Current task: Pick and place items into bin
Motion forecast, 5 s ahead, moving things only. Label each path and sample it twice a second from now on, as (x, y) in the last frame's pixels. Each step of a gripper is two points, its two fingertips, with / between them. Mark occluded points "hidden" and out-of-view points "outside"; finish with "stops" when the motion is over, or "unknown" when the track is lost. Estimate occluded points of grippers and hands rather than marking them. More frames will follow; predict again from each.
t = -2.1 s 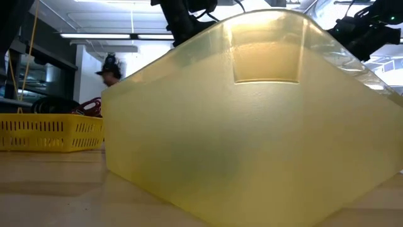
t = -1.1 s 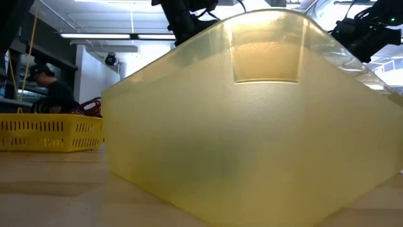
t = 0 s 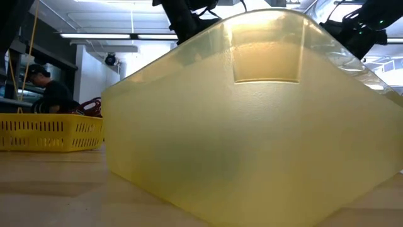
right gripper: (297, 104)/(313, 112) (299, 106)/(314, 114) (300, 107)/(314, 116) (302, 109)/(315, 118) (303, 110)/(317, 119) (303, 110)/(317, 119) (304, 111)/(317, 119) stops

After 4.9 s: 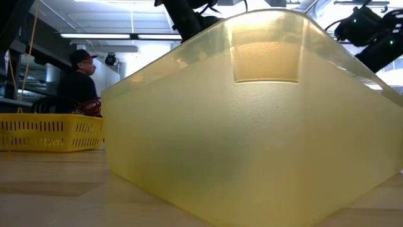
left gripper: (234, 110)/(214, 114) (237, 109)/(217, 113) (237, 109)/(217, 113) (237, 109)/(217, 113) (237, 104)/(216, 108) (237, 95)/(215, 100) (237, 90)/(215, 95) (237, 89)/(215, 94) (237, 88)/(215, 93) (237, 86)/(214, 91) (238, 82)/(211, 88)
right gripper: (305, 112)/(317, 120) (312, 113)/(325, 121) (317, 119)/(330, 126) (315, 117)/(327, 125) (303, 100)/(318, 112) (298, 82)/(315, 98) (286, 53)/(299, 74) (288, 47)/(302, 70) (295, 46)/(310, 70) (304, 49)/(321, 74) (314, 54)/(332, 79)

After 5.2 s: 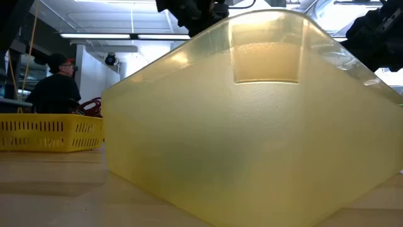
left gripper: (238, 81)/(210, 87) (227, 60)/(197, 72) (176, 44)/(148, 63) (135, 47)/(107, 71) (112, 56)/(83, 84) (109, 59)/(82, 90) (102, 48)/(82, 86) (95, 41)/(79, 82) stops

